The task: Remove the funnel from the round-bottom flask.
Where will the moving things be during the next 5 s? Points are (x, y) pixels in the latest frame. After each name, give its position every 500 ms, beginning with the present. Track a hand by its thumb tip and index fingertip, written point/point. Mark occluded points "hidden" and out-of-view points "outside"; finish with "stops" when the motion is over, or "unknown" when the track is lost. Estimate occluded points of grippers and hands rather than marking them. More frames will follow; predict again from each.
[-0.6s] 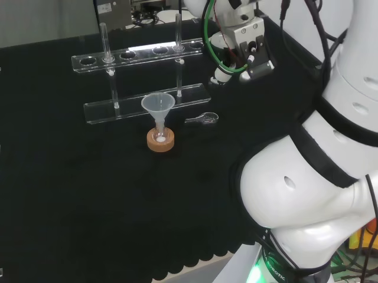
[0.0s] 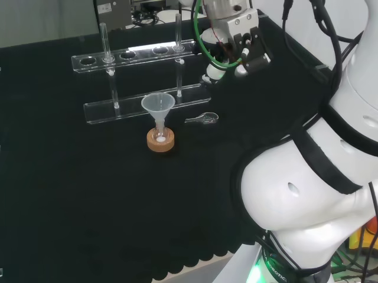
white robot hand: (204, 81)/(200, 52) (189, 89)/(184, 59) (174, 97)/(169, 65) (163, 105)/(157, 72) (158, 112)/(153, 79) (159, 116)/(152, 82) (160, 118)/(153, 85) (160, 121)/(153, 88) (159, 123)/(153, 90) stops

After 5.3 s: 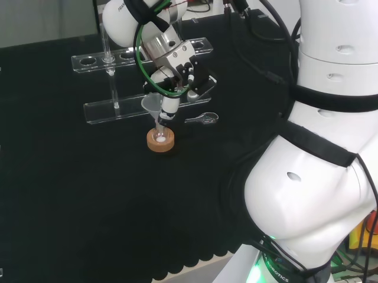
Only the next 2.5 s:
translucent plastic funnel: (158, 108) (159, 108) (159, 107) (158, 102) (157, 95) (157, 84)
white robot hand: (162, 123)/(154, 93) (163, 122)/(156, 94) (164, 119)/(157, 92) (163, 114)/(157, 87) (163, 108)/(156, 80) (164, 98)/(157, 69)

